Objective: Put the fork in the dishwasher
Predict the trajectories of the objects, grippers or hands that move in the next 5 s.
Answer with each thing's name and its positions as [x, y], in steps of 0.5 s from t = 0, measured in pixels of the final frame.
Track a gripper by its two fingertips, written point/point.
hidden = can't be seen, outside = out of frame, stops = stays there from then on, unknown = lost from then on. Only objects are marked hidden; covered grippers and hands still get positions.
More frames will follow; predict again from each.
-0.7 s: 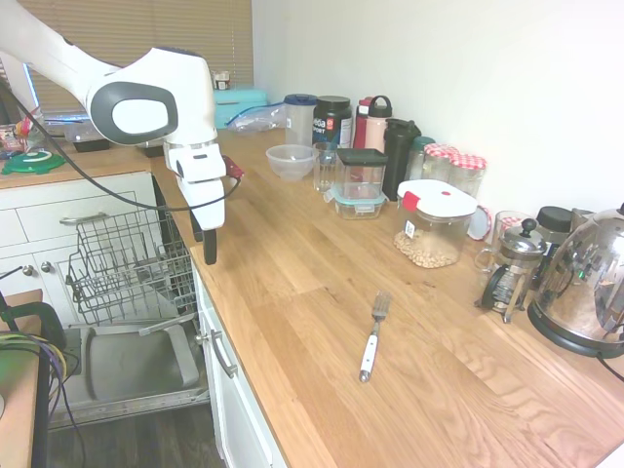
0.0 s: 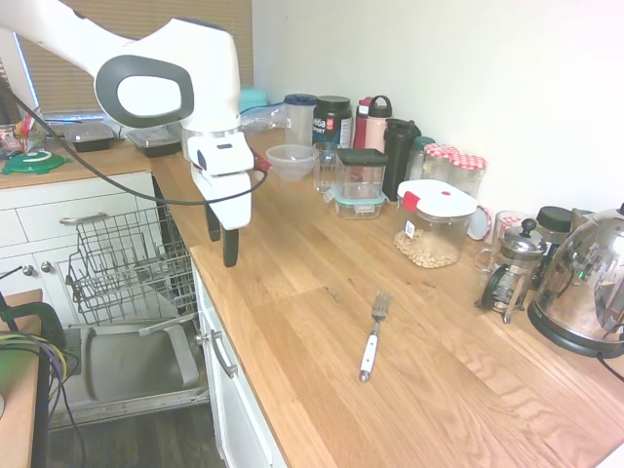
white-handled fork: [374, 336] [374, 336] [374, 336] [374, 336] [374, 336] [375, 337] [378, 340] [367, 318] [276, 250] [162, 206] [114, 201]
gripper: [292, 222]/[277, 207] [341, 230]/[318, 214] [405, 261]/[369, 245] [429, 282]/[387, 270] [434, 291]/[393, 280] [424, 288]/[399, 281] [416, 287]/[409, 284] [407, 274]/[406, 273] [339, 207]/[338, 207] [223, 192]/[223, 192] [174, 178]/[174, 178]

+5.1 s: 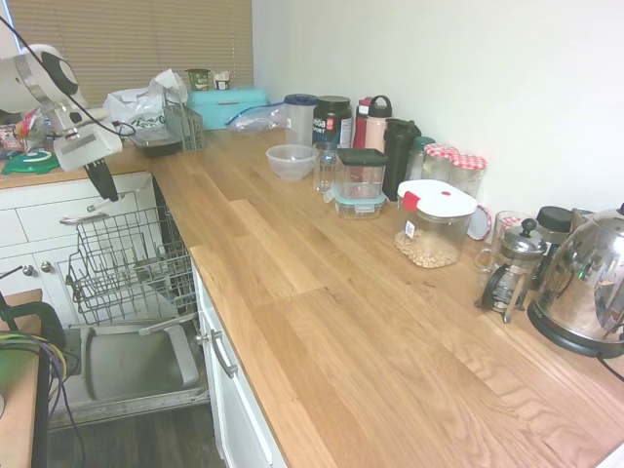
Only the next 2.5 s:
white-handled fork: [109, 201] [121, 245] [131, 262] [138, 277] [140, 291] [140, 291]
gripper: [177, 188]/[177, 188] [183, 229]/[183, 229] [185, 242]/[185, 243] [192, 228]/[187, 230] [189, 205]/[177, 209] [190, 167]/[173, 171]

